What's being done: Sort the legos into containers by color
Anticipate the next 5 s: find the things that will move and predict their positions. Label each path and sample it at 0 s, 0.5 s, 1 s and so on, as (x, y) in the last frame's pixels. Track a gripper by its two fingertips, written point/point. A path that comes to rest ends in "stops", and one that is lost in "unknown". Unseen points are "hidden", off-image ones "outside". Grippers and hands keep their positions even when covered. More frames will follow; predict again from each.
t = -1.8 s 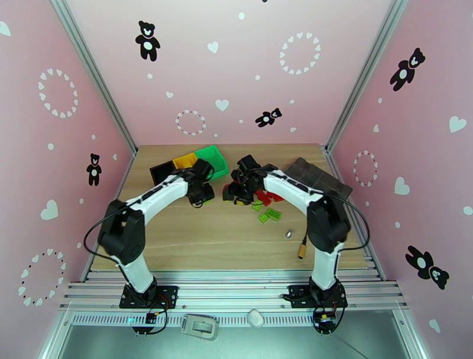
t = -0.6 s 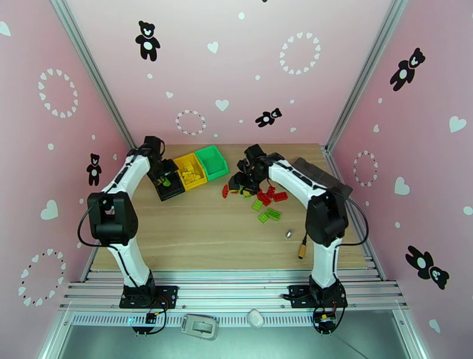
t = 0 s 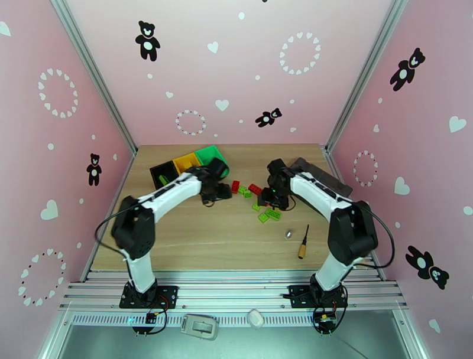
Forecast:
lime green lego brick: (263, 218) (263, 218) (263, 218) (263, 218) hidden hidden (180, 182) (174, 182) stops
left gripper: (218, 198)/(229, 196) (247, 212)/(257, 213) (259, 216)/(268, 221) (259, 216)/(267, 220) (248, 208)/(255, 211) (218, 195)/(227, 195) (176, 184)/(184, 180) (167, 180)/(178, 176) (184, 182)/(196, 178) (221, 201)/(232, 198) (227, 205)/(238, 202)
right gripper: (263, 202)/(271, 207) (280, 216)/(288, 221) (288, 223)/(296, 228) (288, 224)/(296, 229) (273, 218)/(281, 223) (244, 204)/(252, 209) (222, 191)/(231, 196) (233, 188)/(241, 193) (252, 193)/(260, 198) (267, 200)/(275, 205) (262, 207)/(270, 212)

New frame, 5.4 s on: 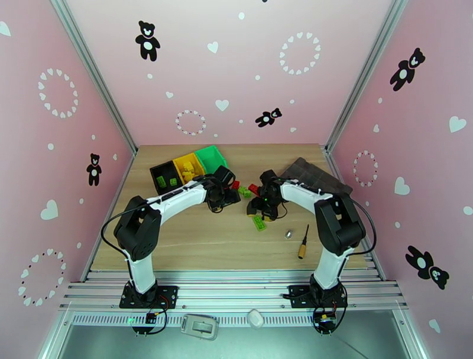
long lime green lego brick: (259, 222) (258, 223) (259, 223) (256, 223) (239, 211) (203, 192) hidden hidden (171, 178) stops
left gripper: (225, 205)/(236, 201) (235, 211)/(247, 209) (246, 219)/(258, 218) (251, 223)/(262, 223) (236, 211)/(244, 211) (199, 193)/(207, 190) (180, 184)/(189, 180) (179, 182)/(189, 177) (197, 187)/(209, 184) (238, 200)/(250, 201) (252, 205)/(263, 208)
right gripper: (253, 213)/(262, 217) (265, 216)/(274, 221) (278, 220)/(286, 225) (285, 222)/(293, 227) (267, 216)/(275, 221) (234, 200)/(242, 206) (228, 193)/(236, 199) (242, 194)/(251, 200) (256, 199)/(264, 205) (273, 210)/(281, 215) (283, 217)/(291, 222)

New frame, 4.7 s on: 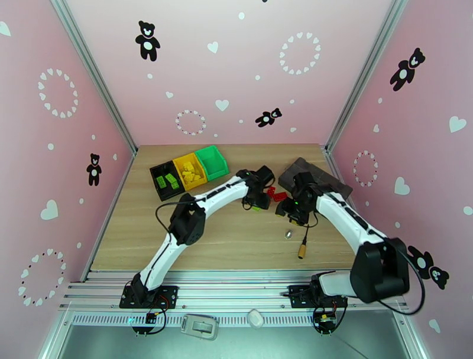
lime green lego brick: (257, 205) (257, 205) (256, 205) hidden (217, 194) (180, 186) (172, 184) (167, 182) hidden hidden hidden
left gripper: (253, 205)/(264, 208) (252, 205)/(262, 209) (253, 205)/(261, 208) (245, 202)/(253, 205) (213, 194)/(221, 193) (177, 188)/(185, 184) (167, 183)/(177, 179) (172, 183)/(183, 178) (195, 193)/(204, 188) (202, 201)/(211, 195) (201, 200)/(210, 194)
right gripper: (281, 214)/(289, 219) (285, 219)/(293, 225) (284, 219)/(292, 225) (273, 213)/(282, 219) (245, 198)/(253, 203) (225, 190)/(233, 195) (234, 188)/(243, 192) (241, 188)/(251, 191) (243, 191)/(254, 193) stops

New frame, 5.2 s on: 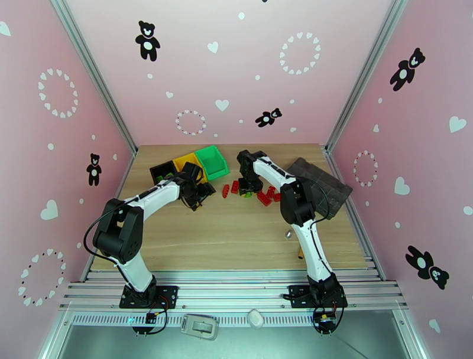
small lime green lego brick: (248, 194) (238, 196) (214, 196) (193, 193) (181, 191) (169, 189) hidden hidden hidden hidden hidden
left gripper: (200, 199)/(209, 194) (189, 193)/(197, 187) (166, 189)/(173, 181) (151, 192)/(157, 184) (149, 194)/(155, 186) (147, 197)/(152, 188) (169, 196)/(176, 188) (198, 195)/(206, 188) (203, 195)/(212, 188) stops
right gripper: (244, 194)/(252, 193) (235, 194)/(243, 195) (212, 194)/(218, 196) (191, 190)/(197, 194) (182, 185)/(188, 191) (173, 181)/(178, 188) (200, 181)/(207, 185) (236, 182)/(246, 182) (241, 183)/(252, 183) (239, 185)/(249, 185) (236, 187)/(247, 188)

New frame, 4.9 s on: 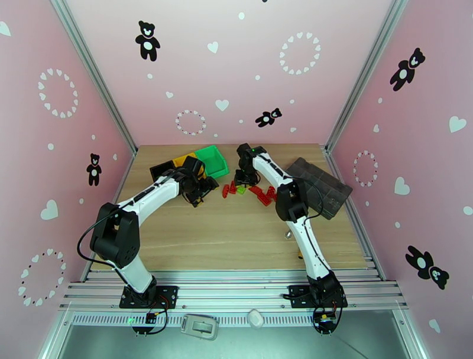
small lime green lego brick: (241, 190) (240, 194) (240, 196) (238, 197) (224, 198) (203, 197) (182, 196) (176, 189) (172, 183) hidden hidden
left gripper: (202, 195)/(211, 188) (201, 200)/(210, 193) (200, 202)/(209, 195) (198, 202)/(207, 196) (187, 201)/(195, 194) (171, 200)/(179, 192) (155, 198)/(162, 190) (152, 203)/(157, 195) (154, 205)/(160, 197) (183, 194)/(192, 187) (208, 187)/(219, 186)
right gripper: (237, 186)/(248, 187) (235, 192)/(246, 191) (235, 196)/(245, 194) (234, 197)/(243, 195) (221, 197)/(229, 196) (200, 195)/(207, 197) (180, 194)/(186, 197) (175, 186)/(180, 191) (181, 176)/(187, 182) (229, 168)/(237, 173) (255, 192)/(263, 196)

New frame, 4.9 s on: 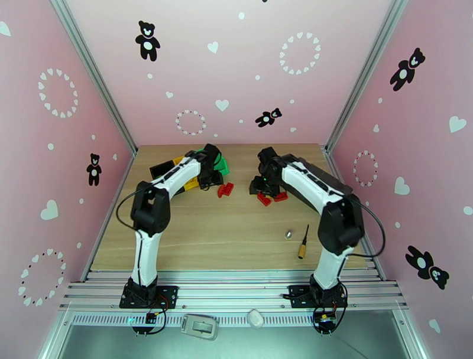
rounded red lego brick: (221, 191) hidden (221, 191) (221, 191) (220, 191) (217, 188) (212, 175) (214, 169) (215, 163) hidden hidden
left gripper: (208, 185)/(219, 184) (210, 194)/(221, 194) (214, 193)/(225, 193) (217, 189)/(226, 189) (217, 189)/(223, 189) (214, 185)/(220, 186) (208, 173)/(215, 172) (207, 167)/(215, 166) (206, 162)/(216, 159) (223, 185)/(234, 185) (222, 189)/(232, 190)
right gripper: (254, 192)/(263, 196) (256, 194)/(265, 198) (256, 194)/(264, 198) (254, 193)/(263, 196) (253, 192)/(261, 196) (251, 191)/(260, 195) (250, 191)/(259, 195) (248, 190)/(257, 194) (245, 188)/(254, 193) (248, 191)/(257, 194) (251, 199)/(259, 203)

